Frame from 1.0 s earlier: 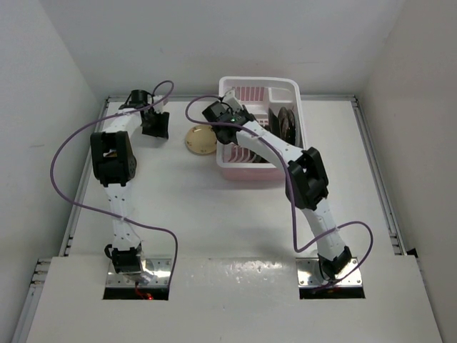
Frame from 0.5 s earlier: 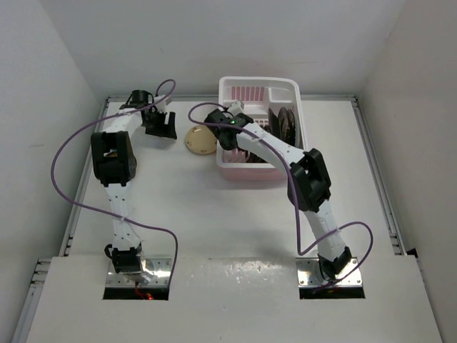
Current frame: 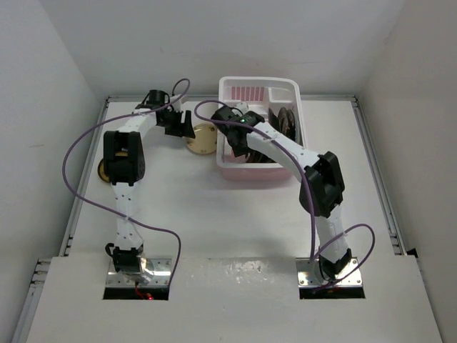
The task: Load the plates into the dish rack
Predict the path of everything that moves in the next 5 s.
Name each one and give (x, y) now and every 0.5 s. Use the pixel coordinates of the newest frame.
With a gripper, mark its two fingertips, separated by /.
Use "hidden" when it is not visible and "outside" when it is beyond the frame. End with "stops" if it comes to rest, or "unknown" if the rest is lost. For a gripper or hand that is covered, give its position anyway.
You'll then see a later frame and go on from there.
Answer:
beige patterned plate: (202, 139) (195, 135) (190, 125) (207, 120) (224, 114) (237, 114) (244, 129) (249, 141) (246, 144) stops
robot's left gripper: (184, 136)/(196, 137) (191, 136)/(191, 136) (170, 103)/(170, 103) (189, 126)/(189, 126) (168, 100)/(183, 110) (141, 123)/(159, 127) (119, 145)/(138, 149) (118, 152)/(137, 157) (117, 157)/(136, 163) (115, 156)/(133, 163) (120, 158)/(136, 161)
robot's right gripper: (248, 150)/(266, 144) (242, 141)/(264, 134) (219, 143)/(239, 134) (211, 137)/(218, 133) (230, 124)/(231, 124) (250, 117)/(251, 117) (252, 132)/(253, 132) (258, 132)/(259, 131) (254, 138)/(255, 138) (247, 148)/(254, 146) (235, 145)/(254, 139)

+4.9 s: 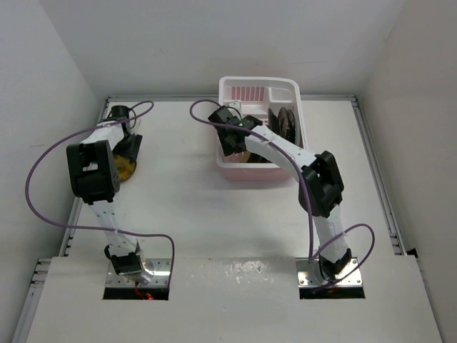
yellow plate with dark rim: (118, 166) (118, 166) (115, 162) (130, 135) (170, 102) (212, 119) (237, 138) (236, 144) (241, 144) stops
robot's left gripper: (115, 158)/(131, 162) (125, 157)/(141, 160) (133, 166)/(135, 167) (139, 140)/(139, 140) (188, 80)/(188, 80) (231, 106)/(231, 106) (237, 128)/(237, 128) (235, 138)/(238, 136) (237, 128)/(244, 125) (184, 92)/(196, 105) (117, 183)/(137, 190)
robot's right gripper: (235, 149)/(254, 143) (237, 142)/(258, 135) (239, 142)/(260, 134) (263, 149)/(286, 144) (300, 136)/(322, 142) (316, 135)/(337, 143) (319, 147)/(340, 155) (322, 150)/(344, 158) (313, 151)/(337, 159) (321, 155)/(345, 167) (322, 174)/(345, 188)

